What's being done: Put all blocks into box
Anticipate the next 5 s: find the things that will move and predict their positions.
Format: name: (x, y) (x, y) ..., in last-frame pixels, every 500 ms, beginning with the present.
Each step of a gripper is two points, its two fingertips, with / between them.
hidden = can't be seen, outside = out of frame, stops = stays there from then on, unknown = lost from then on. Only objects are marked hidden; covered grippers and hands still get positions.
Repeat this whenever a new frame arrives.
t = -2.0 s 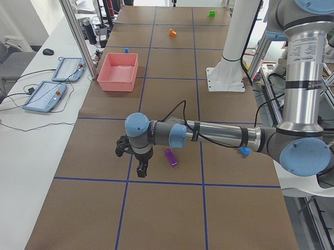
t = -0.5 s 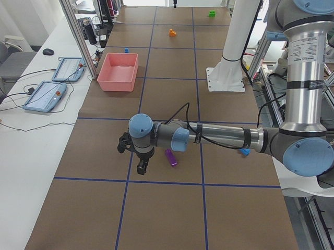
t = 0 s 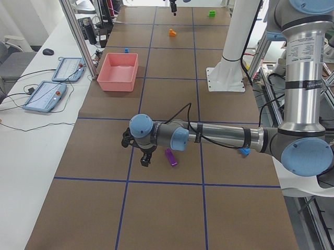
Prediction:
purple block: (171, 157) (171, 157) (171, 157) (171, 157) (171, 157) (171, 157) (169, 153) (166, 147) (164, 142) (151, 109) (140, 87)
orange block: (172, 33) (172, 33) (172, 33) (168, 33) (162, 33) (156, 33) (146, 39) (135, 47) (124, 55) (126, 67) (129, 73)
robot's left gripper: (148, 162)/(154, 146) (149, 159)/(155, 143) (148, 156)/(154, 140) (150, 152)/(156, 137) (157, 155)/(165, 143) (164, 157)/(174, 148) (162, 158)/(174, 150) (164, 157)/(174, 151) (161, 145)/(165, 142) (143, 105)/(146, 102) (129, 74)/(131, 71)
robot's right gripper: (175, 15)/(173, 12) (170, 25)/(169, 21) (170, 33)/(170, 29) (170, 36)/(170, 33) (169, 35)/(169, 34) (154, 35)/(155, 33) (136, 38)/(138, 36) (124, 48)/(126, 46) (119, 55)/(121, 53) (116, 57)/(120, 54) (117, 46)/(123, 41)

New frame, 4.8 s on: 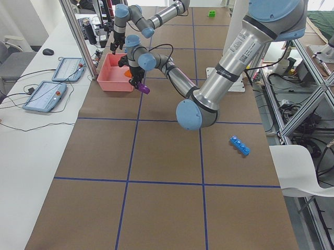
purple block: (144, 89) (137, 85) (130, 81) (125, 78) stops
green block: (212, 14) (212, 14) (212, 14) (212, 14) (212, 14) (212, 14) (212, 14) (210, 14) (209, 14) (197, 14) (177, 14)
robot's left gripper: (136, 87)/(139, 84) (122, 71)/(124, 68) (118, 68)/(120, 63) (117, 61)/(121, 52) (127, 63)/(130, 54) (144, 75)/(147, 65) (152, 80)/(155, 70) (161, 89)/(164, 79) (176, 104)/(178, 94) (193, 114)/(197, 104) (203, 126)/(209, 116)
robot's right gripper: (115, 54)/(120, 49) (122, 36)/(128, 32) (141, 21)/(145, 18) (171, 15)/(173, 11) (197, 10)/(197, 6) (212, 11)/(212, 7) (215, 13)/(214, 9) (213, 15)/(213, 12) (213, 15)/(213, 14) (201, 12)/(201, 11) (178, 10)/(178, 9)

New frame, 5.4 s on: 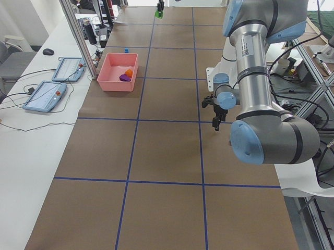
green block: (159, 15) (141, 31) (127, 46) (122, 55) (120, 61) (117, 67) (116, 69) stops
long blue block: hidden hidden hidden hidden hidden hidden hidden hidden (224, 115) (191, 91) (163, 78)
robot's left gripper: (216, 130)/(223, 122) (224, 131)/(231, 123) (228, 135)/(235, 127) (232, 138)/(239, 130) (233, 144)/(240, 136) (233, 146)/(239, 139) (233, 141)/(237, 137) (231, 136)/(233, 133) (217, 116)/(219, 112) (181, 88)/(182, 85) (148, 67)/(150, 63)
robot's right gripper: (160, 17)/(161, 16) (142, 32)/(144, 31) (125, 50)/(128, 48) (124, 58)/(126, 57) (122, 60)/(128, 56) (117, 50)/(124, 47) (118, 43)/(124, 40) (119, 43)/(125, 39) (120, 42)/(126, 38) (123, 46)/(128, 41) (126, 52)/(131, 46)

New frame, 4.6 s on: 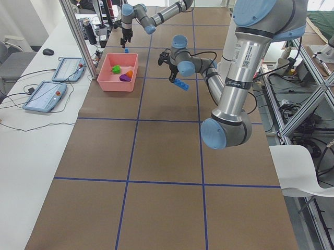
long blue block: (181, 84) (157, 76) (133, 68) (116, 65) (115, 75) (114, 81) stops
small blue block: (126, 51) hidden hidden hidden hidden hidden hidden (127, 67) stops
robot's left gripper: (172, 82)/(174, 78) (140, 63)/(142, 60) (116, 57)/(118, 54) (108, 61)/(109, 57) (105, 63)/(110, 54) (102, 77)/(108, 67) (97, 107)/(104, 95) (98, 139)/(108, 126) (115, 156)/(124, 142) (144, 152)/(151, 137) (151, 157)/(157, 141)
robot's right gripper: (124, 48)/(129, 42) (126, 52)/(131, 47) (127, 54)/(131, 49) (126, 52)/(127, 50) (114, 42)/(117, 40) (115, 50)/(117, 48) (119, 54)/(124, 50) (131, 34)/(135, 29) (149, 17)/(150, 12) (162, 9)/(162, 4) (167, 5)/(167, 1)

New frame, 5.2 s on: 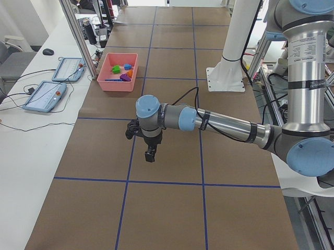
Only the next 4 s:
robot's left gripper: (152, 160)/(159, 144) (155, 161)/(160, 145) (154, 161)/(160, 144) (154, 167)/(158, 150) (154, 178)/(157, 159) (156, 181)/(158, 161) stops

